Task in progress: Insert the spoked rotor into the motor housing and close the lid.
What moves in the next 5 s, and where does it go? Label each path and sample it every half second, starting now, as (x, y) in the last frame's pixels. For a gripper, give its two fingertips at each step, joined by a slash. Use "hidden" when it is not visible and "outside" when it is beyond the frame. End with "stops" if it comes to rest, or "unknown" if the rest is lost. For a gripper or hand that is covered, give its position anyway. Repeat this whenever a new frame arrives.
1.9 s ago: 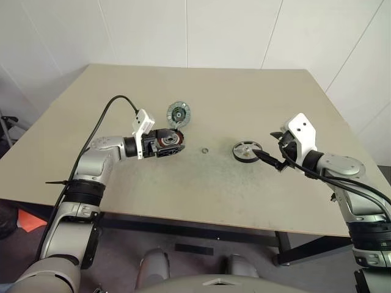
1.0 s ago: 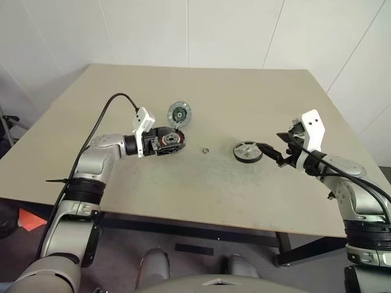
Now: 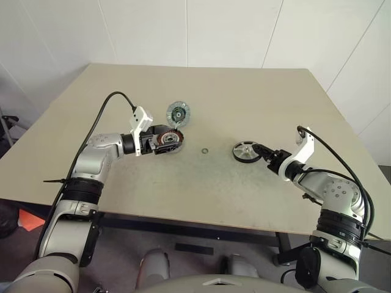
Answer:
spoked rotor: (247, 152) (240, 142) (232, 132) (240, 128) (268, 128) (268, 131) hidden hidden (263, 129) (261, 129) (258, 128)
round motor lid with circuit board: (178, 114) (178, 114) (178, 114) (179, 114) (180, 114) (180, 114) (177, 114) (176, 114) (175, 114) (173, 113) (168, 113)
left gripper: (182, 143)/(172, 128) (181, 143)/(171, 127) (180, 143)/(171, 127) (179, 144)/(169, 128) (177, 146)/(167, 130) (176, 146)/(165, 130) (172, 146)/(161, 130) (159, 141)/(147, 127) (154, 140)/(140, 127) stops
right gripper: (252, 146)/(259, 151) (246, 136)/(252, 141) (241, 126)/(245, 130) (248, 123)/(251, 127) (276, 125)/(279, 128) (267, 128)/(271, 129) (232, 118)/(242, 111) (193, 129)/(202, 116) (168, 149)/(176, 132) (162, 160)/(170, 141) (165, 153)/(170, 135)

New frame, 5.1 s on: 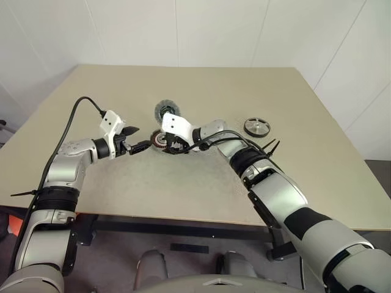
spoked rotor: (257, 128) (258, 128) (258, 128) (258, 128) (258, 129) (261, 129) (265, 130) (266, 131) hidden (265, 130) (266, 131)
motor housing with copper coils: (164, 140) (165, 140) (166, 139) (167, 139) (167, 140) (179, 135) (186, 133) (208, 131) (228, 140) (228, 155) (225, 159)
round motor lid with circuit board: (167, 113) (169, 112) (173, 112) (172, 112) (166, 114) (194, 115) (204, 115) (232, 118) (255, 130) (249, 136) (241, 133)
right gripper: (166, 151)/(170, 133) (164, 156)/(170, 136) (167, 152)/(171, 136) (166, 149)/(171, 136) (167, 148)/(170, 136) (177, 144)/(180, 131) (184, 142)/(187, 129) (206, 140)/(209, 127) (227, 149)/(230, 135) (230, 163)/(233, 149) (230, 167)/(233, 152)

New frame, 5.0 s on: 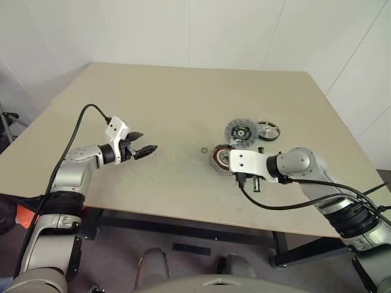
spoked rotor: (266, 131) (263, 130) (269, 132) (265, 130) (265, 130) (267, 131) (271, 132) (272, 132) (274, 133) (277, 134) hidden
motor housing with copper coils: (225, 159) (222, 161) (227, 162) (223, 161) (223, 161) (225, 161) (229, 162) (229, 162) (231, 163) stops
round motor lid with circuit board: (241, 133) (227, 130) (232, 131) (227, 130) (228, 130) (229, 131) (233, 131) (234, 131) (236, 132) stops
small metal ring: (205, 150) (202, 150) (206, 151) (203, 150) (203, 150) hidden (207, 150) (208, 150) (210, 151) (213, 151) (204, 147)
left gripper: (158, 146)/(144, 134) (158, 146)/(144, 134) (173, 150)/(159, 137) (177, 147)/(163, 134) (182, 147)/(168, 134) (208, 150)/(195, 134) (212, 157)/(201, 140) (211, 154)/(202, 140) (215, 155)/(205, 142) (218, 157)/(208, 144) (207, 151)/(201, 142)
right gripper: (230, 167)/(233, 152) (234, 159)/(238, 141) (287, 115)/(292, 114) (285, 132)/(290, 133) (270, 120)/(276, 121) (244, 78)/(257, 73) (246, 81)/(259, 76) (246, 82)/(259, 78) (242, 109)/(254, 101) (238, 142)/(247, 131) (239, 140)/(248, 129)

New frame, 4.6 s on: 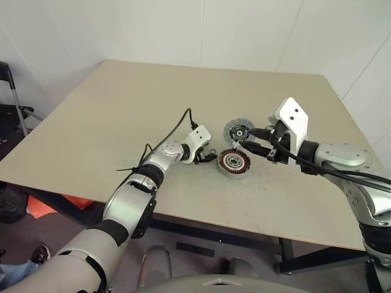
small metal ring: (213, 151) (201, 146) (190, 142) (184, 140) (205, 147) (225, 154) (235, 161) (236, 161) (235, 161) stops
left gripper: (218, 156)/(209, 145) (205, 150)/(199, 142) (192, 143)/(190, 139) (185, 141)/(184, 139) (206, 148)/(204, 145) (226, 155)/(224, 151) (236, 162)/(236, 157) (239, 161)/(238, 157) (237, 159)/(234, 152) (235, 148)/(227, 134) (210, 134)/(204, 125)
right gripper: (238, 142)/(247, 131) (239, 140)/(248, 129) (239, 139)/(248, 128) (239, 138)/(248, 127) (247, 148)/(256, 137) (255, 158)/(264, 148) (257, 160)/(266, 150) (257, 159)/(265, 150) (255, 157)/(264, 148) (253, 154)/(262, 145) (243, 156)/(247, 151)

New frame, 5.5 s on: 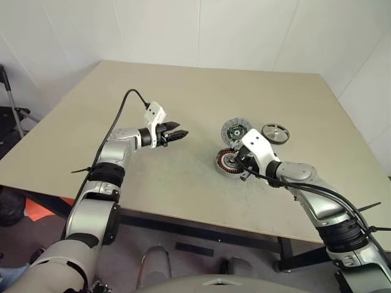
spoked rotor: (276, 134) (276, 134) (276, 134) (276, 134) (276, 134) (276, 134) (274, 133) (272, 132) (270, 132) (263, 125) (255, 118)
right gripper: (234, 159)/(236, 156) (233, 152)/(235, 150) (227, 159)/(229, 157) (229, 159)/(231, 157) (229, 160)/(231, 158) (260, 139)/(263, 138) (293, 119)/(295, 121) (287, 124)/(290, 127) (278, 132)/(281, 136) (271, 125)/(274, 130) (264, 119)/(266, 124)

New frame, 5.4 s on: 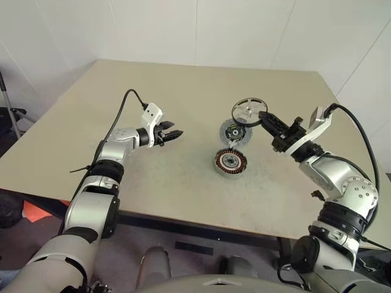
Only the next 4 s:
spoked rotor: (249, 112) (233, 140) (230, 156) (230, 159) (232, 160) (235, 160) stops
round motor lid with circuit board: (235, 132) (235, 132) (235, 132) (236, 132) (231, 132) (227, 132) stops
right gripper: (259, 113)/(260, 120) (242, 140)/(244, 147) (236, 151)/(239, 158) (239, 157)/(241, 164) (243, 152)/(246, 158) (249, 149)/(253, 151) (246, 148)/(251, 147) (232, 145)/(236, 143) (217, 142)/(222, 140)

